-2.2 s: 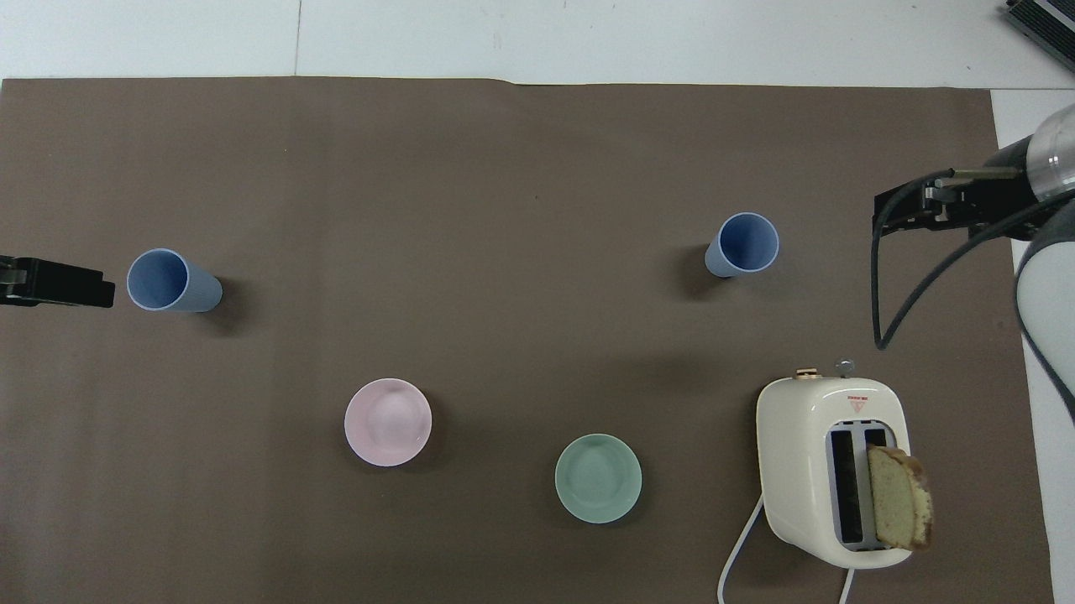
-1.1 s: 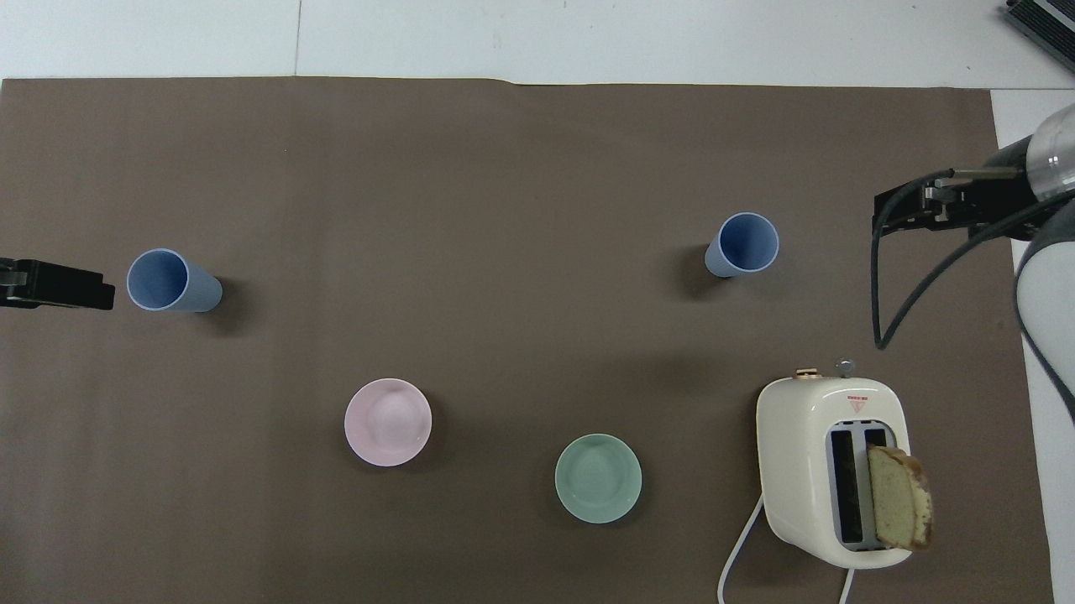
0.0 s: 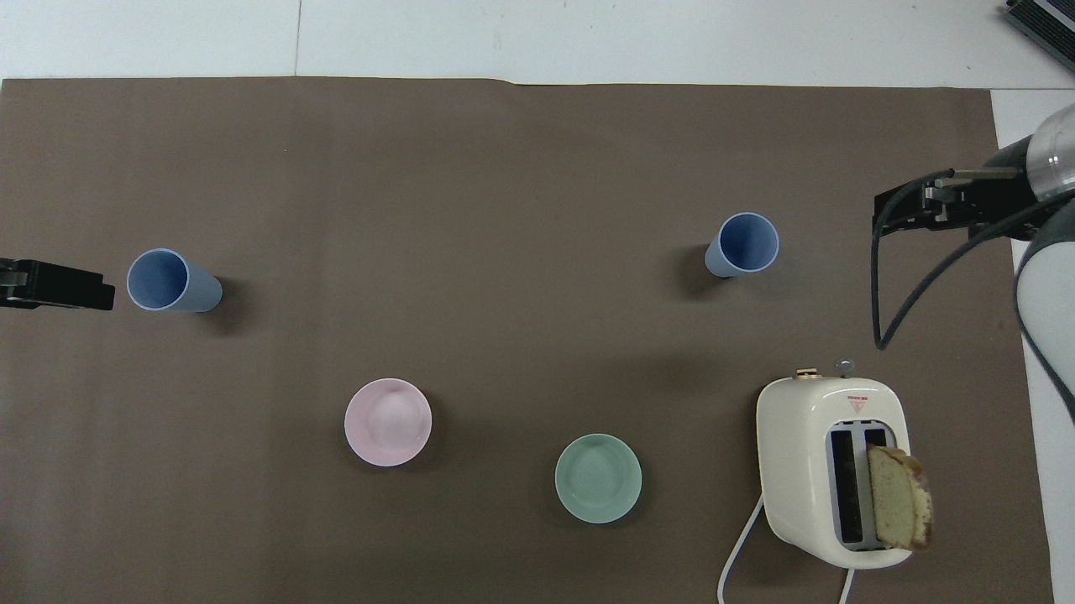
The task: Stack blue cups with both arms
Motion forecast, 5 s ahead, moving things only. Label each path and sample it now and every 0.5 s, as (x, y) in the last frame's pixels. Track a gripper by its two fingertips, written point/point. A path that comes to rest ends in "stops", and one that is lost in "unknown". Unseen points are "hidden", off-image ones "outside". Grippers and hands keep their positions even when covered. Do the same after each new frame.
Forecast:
robot's left gripper: (102, 296)/(2, 292) (102, 296)/(2, 292) (102, 296)/(2, 292) (95, 295)/outside (67, 289)/outside (7, 291)/outside outside (40, 284)/outside (118, 269)/(53, 279) (155, 279)/(104, 289) (141, 282)/(128, 285)

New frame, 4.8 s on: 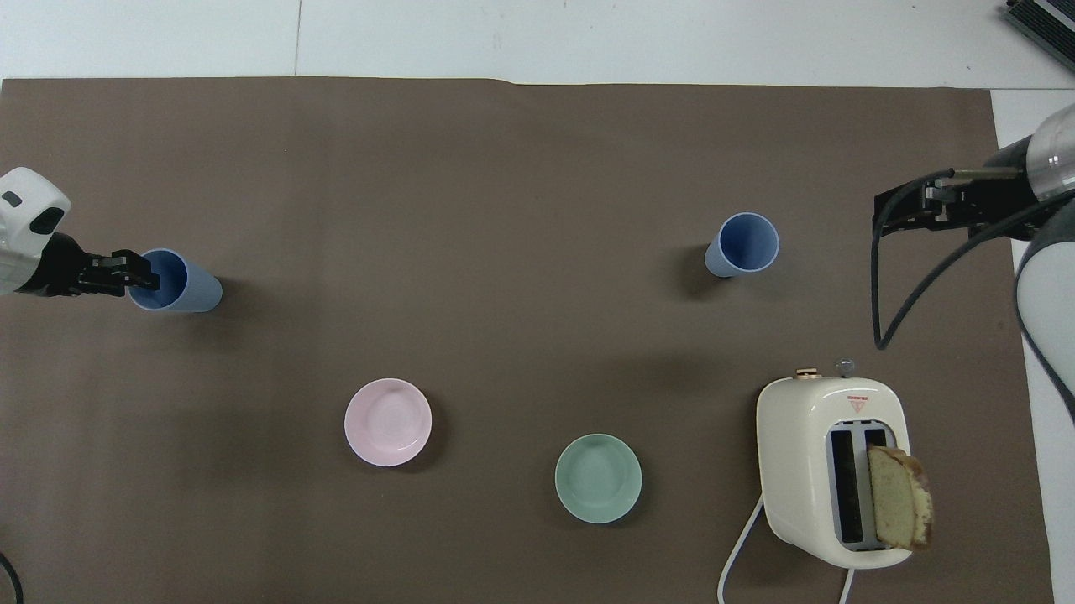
blue cup: (171, 282) (168, 271) (195, 238) (316, 237) (411, 242) (462, 243) (487, 261) (489, 274) stops
robot's left gripper: (152, 281)/(117, 288) (129, 273)/(127, 274) (145, 238)/(143, 239) (277, 242)/(274, 243) (383, 251)/(381, 252) (433, 252)/(431, 253) (461, 266)/(459, 267) (468, 282)/(462, 285) (458, 248)/(402, 271) (332, 225)/(257, 245) (270, 232)/(188, 245)
robot's right gripper: (969, 232)/(878, 227) (969, 232)/(878, 227) (969, 232)/(878, 227) (969, 232)/(878, 227) (969, 232)/(878, 227) (969, 232)/(879, 227) (969, 232)/(879, 227) (969, 232)/(879, 227) (946, 228)/(863, 220) (879, 222)/(811, 213) (826, 221)/(765, 214)

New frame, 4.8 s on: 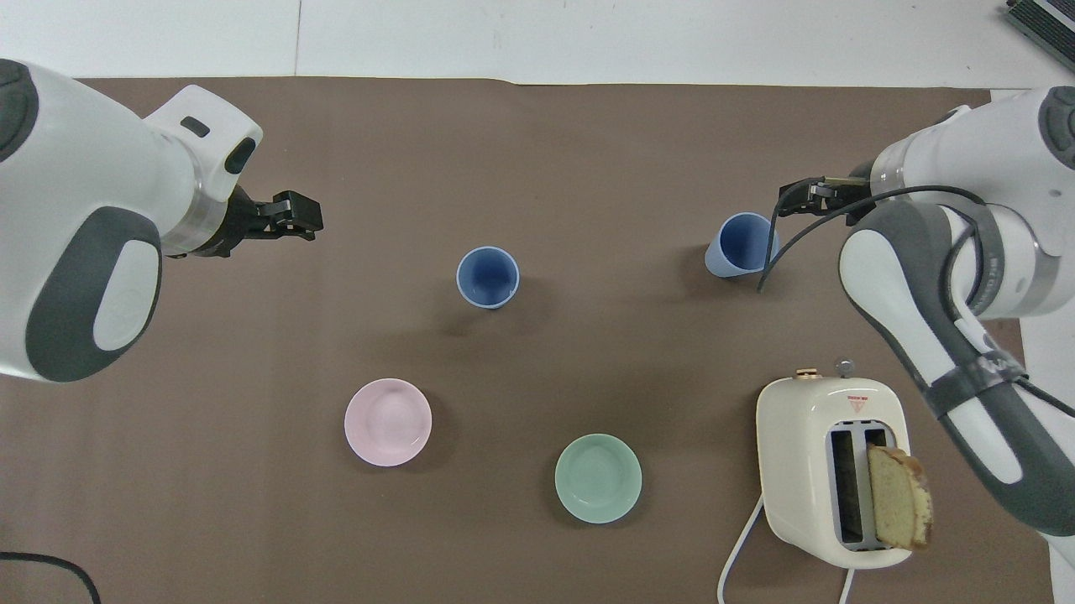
blue cup: (742, 245) (742, 245) (742, 245) (740, 233) (702, 214) (595, 217) (520, 231) (496, 240) (490, 249) (488, 260) (495, 260)
robot's left gripper: (307, 229)/(229, 246) (212, 237)/(127, 245) (112, 279)/(18, 272) (78, 317)/outside (75, 297)/outside stops
robot's right gripper: (845, 218)/(783, 210) (812, 232)/(752, 227) (801, 241)/(748, 241) (774, 240)/(767, 240) (744, 210)/(741, 211) (621, 222)/(618, 221) (550, 236)/(546, 236) (536, 244)/(532, 244) (516, 257)/(513, 257) (520, 265)/(516, 265) (529, 263)/(525, 262)

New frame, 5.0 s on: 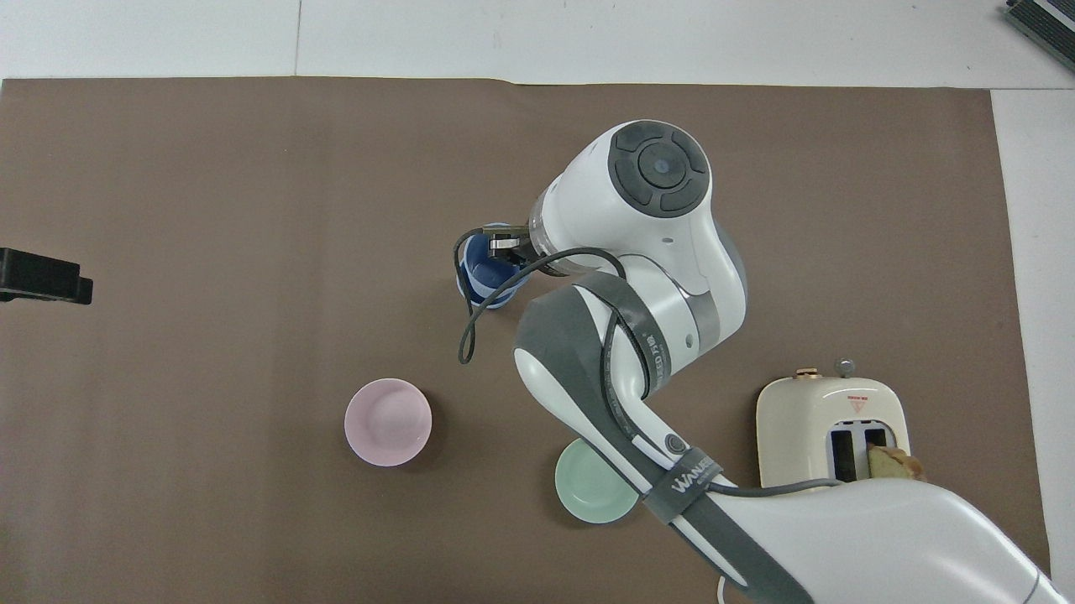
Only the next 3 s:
robot's right gripper: (529, 263)/(526, 263) (526, 268)/(523, 267) (534, 269)/(511, 269) (557, 268)/(492, 265) (634, 245)/(567, 241) (814, 225)/(738, 218) (949, 230)/(865, 215)

